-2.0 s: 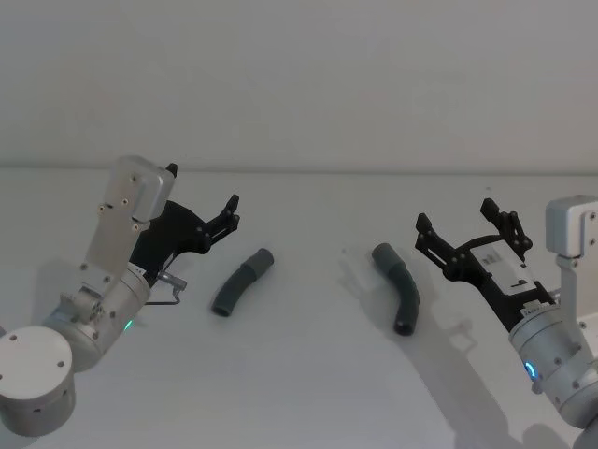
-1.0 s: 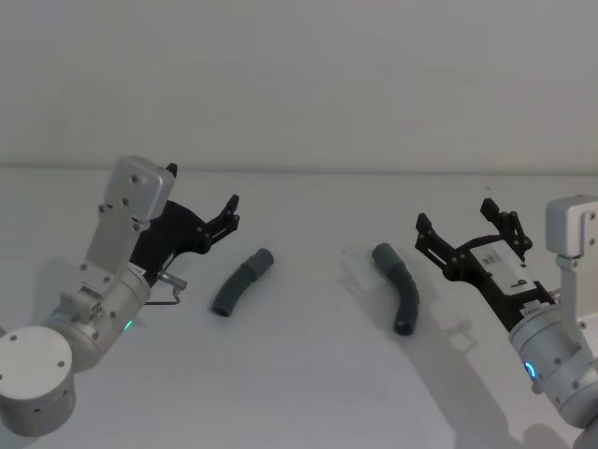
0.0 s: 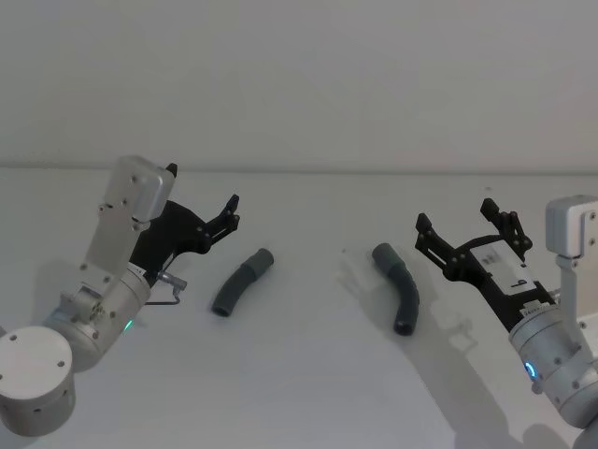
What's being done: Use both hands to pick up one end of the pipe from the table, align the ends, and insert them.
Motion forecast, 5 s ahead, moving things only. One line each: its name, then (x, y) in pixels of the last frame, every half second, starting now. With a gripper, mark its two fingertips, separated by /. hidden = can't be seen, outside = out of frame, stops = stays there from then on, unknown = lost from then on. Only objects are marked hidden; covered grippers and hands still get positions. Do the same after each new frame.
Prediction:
robot's left gripper: (175, 165)/(234, 197) (191, 173)/(246, 209) (219, 196)/(264, 237) (225, 214)/(266, 252) (226, 230)/(268, 265) (227, 240)/(269, 273) (229, 246)/(272, 279) (238, 252)/(269, 276) (246, 259)/(261, 270) stops

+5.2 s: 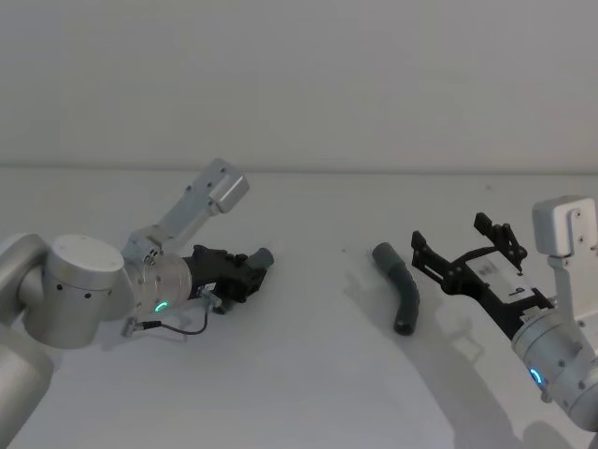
robot's right gripper: (416, 237)/(476, 218) (408, 275)/(463, 248) (404, 289)/(455, 258) (399, 290)/(448, 261) (392, 286)/(441, 259) (381, 290)/(429, 265) (372, 293)/(420, 268) (370, 296)/(417, 272) (378, 293)/(407, 278) (387, 290)/(400, 283) (387, 290)/(400, 283)

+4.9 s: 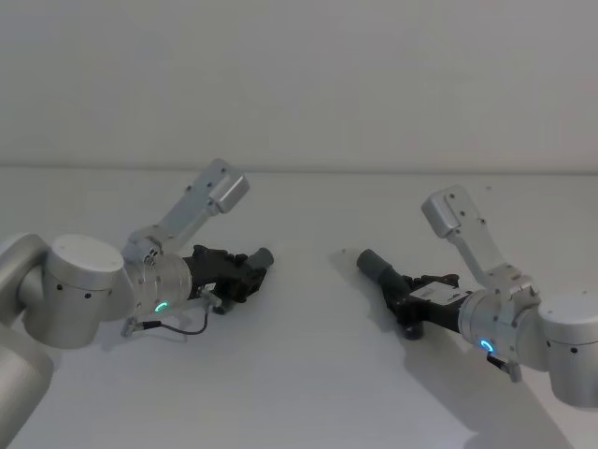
gray hose with white connector: (244, 275) (248, 256) (247, 230) (250, 220) (255, 220) (258, 227) (262, 234) (264, 237) (264, 238) (267, 244) (272, 249)
gray corrugated hose: (395, 289) (400, 272) (405, 246) (406, 243) (402, 253) (397, 255) (390, 255) stops
robot's left gripper: (247, 259)/(262, 271) (253, 243)/(267, 256) (253, 209)/(267, 224) (254, 200)/(266, 217) (265, 202)/(273, 222) (269, 212)/(275, 233) (275, 218)/(280, 241) (279, 221)/(282, 244) (277, 221)/(281, 244) (282, 228)/(286, 251) (289, 235)/(293, 258)
robot's right gripper: (387, 290)/(400, 283) (388, 276)/(402, 269) (394, 243)/(407, 233) (396, 245)/(407, 232) (393, 258)/(403, 243) (389, 261)/(398, 245) (380, 262)/(389, 245) (376, 264)/(385, 246) (377, 263)/(386, 245) (376, 257)/(384, 239) (368, 255)/(376, 236)

